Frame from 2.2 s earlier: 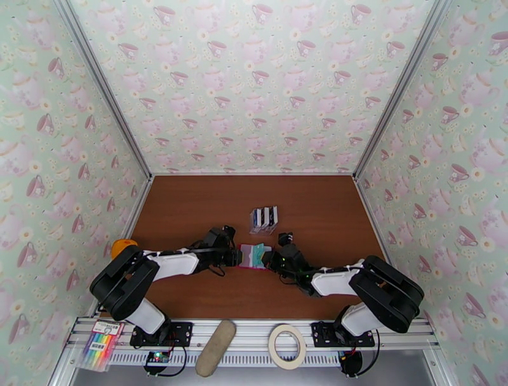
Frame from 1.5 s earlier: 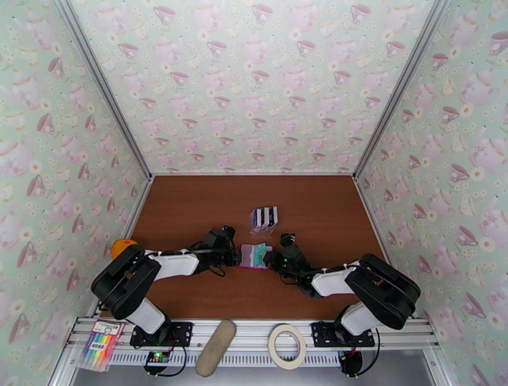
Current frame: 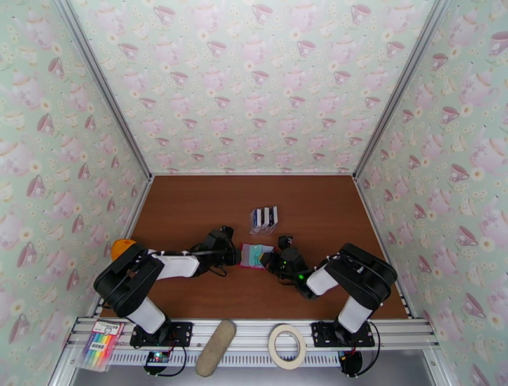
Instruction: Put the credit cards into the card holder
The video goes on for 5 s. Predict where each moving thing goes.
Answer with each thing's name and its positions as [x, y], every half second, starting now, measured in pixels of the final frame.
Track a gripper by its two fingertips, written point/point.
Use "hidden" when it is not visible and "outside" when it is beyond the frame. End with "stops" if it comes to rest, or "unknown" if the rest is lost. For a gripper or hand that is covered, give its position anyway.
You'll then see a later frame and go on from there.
right gripper: [260, 260]/[262, 254] [256, 258]/[258, 253] [252, 257]/[254, 251] [252, 259]/[253, 252] [254, 262]/[254, 255] [253, 261]/[254, 254] [251, 261]/[251, 254] [248, 261]/[249, 254] [247, 261]/[248, 254] [254, 257]/[254, 250] [261, 254]/[262, 247]

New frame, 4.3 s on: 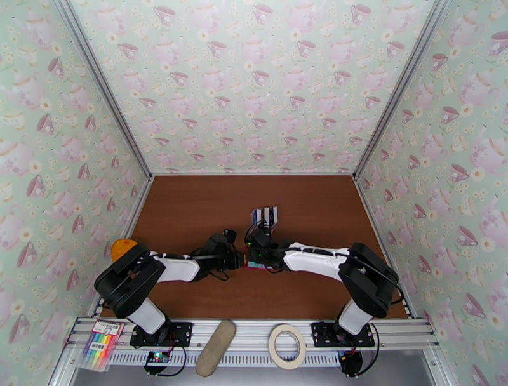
left gripper: [245, 264]/[245, 256] [244, 267]/[244, 259] [246, 267]/[246, 259] [247, 266]/[247, 258] [249, 266]/[249, 258] [252, 266]/[252, 258] stops
right gripper: [248, 260]/[249, 253] [261, 253]/[262, 246] [261, 254]/[262, 247] [261, 255]/[262, 248] [261, 256]/[262, 249] [258, 255]/[260, 248] [256, 254]/[258, 247] [254, 254]/[257, 245] [257, 249]/[260, 240] [263, 242]/[266, 233] [267, 247]/[268, 240]

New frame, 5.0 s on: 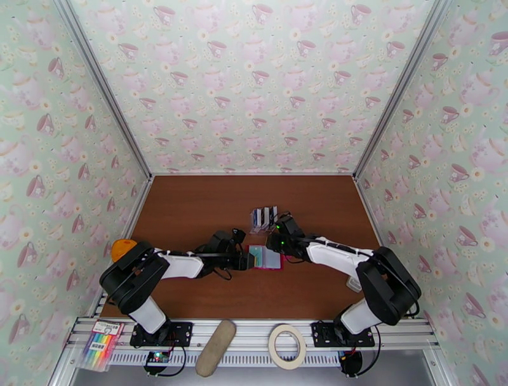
left gripper: [255, 265]/[255, 257] [255, 265]/[255, 257] [255, 265]/[255, 257] [255, 265]/[255, 257] [255, 265]/[255, 257] [255, 265]/[255, 257] [254, 265]/[254, 257] [253, 264]/[253, 256] [252, 263]/[252, 255] [251, 261]/[251, 253] [253, 244]/[253, 236]
right gripper: [267, 247]/[268, 240] [267, 249]/[268, 241] [265, 250]/[266, 243] [260, 252]/[261, 244] [256, 251]/[258, 244] [253, 251]/[255, 243] [251, 248]/[254, 240] [252, 245]/[255, 236] [256, 249]/[258, 240] [257, 247]/[259, 238] [261, 236]/[263, 226]

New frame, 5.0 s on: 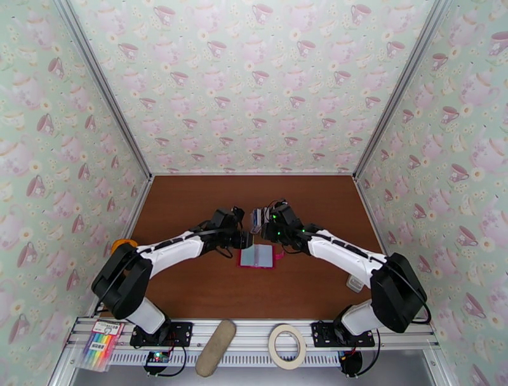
left gripper: [253, 244]/[253, 236] [256, 229]/[256, 220] stops
right gripper: [261, 236]/[263, 226] [265, 225]/[266, 215] [268, 223]/[269, 213] [269, 222]/[270, 213] [268, 220]/[270, 213] [266, 222]/[269, 215] [266, 225]/[268, 218] [266, 223]/[269, 218] [265, 219]/[270, 215] [265, 215]/[270, 213] [265, 214]/[271, 213]

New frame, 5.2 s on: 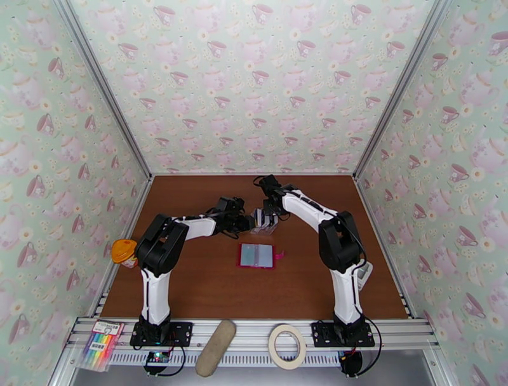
black credit card: [269, 220] [269, 220] [270, 219] [270, 219] [270, 218] [272, 218] [272, 228] [267, 243] [263, 249] [261, 252] [259, 253]
left gripper: [256, 226]/[255, 219] [256, 226]/[255, 219] [256, 226]/[255, 219] [256, 226]/[255, 219] [256, 226]/[255, 219] [255, 227]/[254, 220] [252, 225]/[251, 217] [248, 243]/[248, 236] [246, 254]/[246, 246] [243, 256]/[243, 248] [242, 256]/[242, 249]
right gripper: [265, 214]/[271, 214] [266, 214]/[271, 214] [267, 212]/[271, 211] [266, 211]/[271, 211] [266, 211]/[271, 210] [270, 213]/[274, 211] [272, 225]/[275, 221] [270, 241]/[272, 237] [267, 247]/[269, 243] [265, 248]/[267, 244] [263, 249]/[266, 245]

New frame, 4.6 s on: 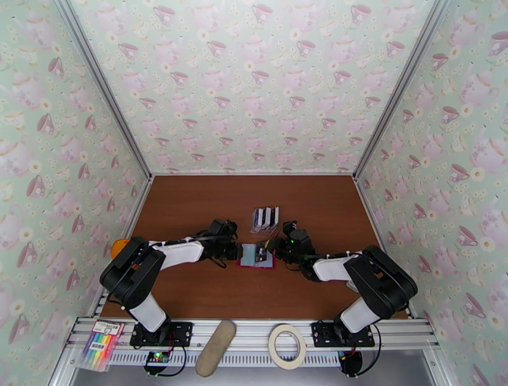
right gripper: [264, 249]/[267, 245] [263, 249]/[265, 246] [262, 250]/[264, 246] [262, 251]/[265, 247] [262, 251]/[264, 247] [261, 252]/[263, 247] [259, 251]/[262, 245] [258, 251]/[261, 243] [256, 251]/[258, 243] [254, 253]/[255, 246] [253, 253]/[254, 246]

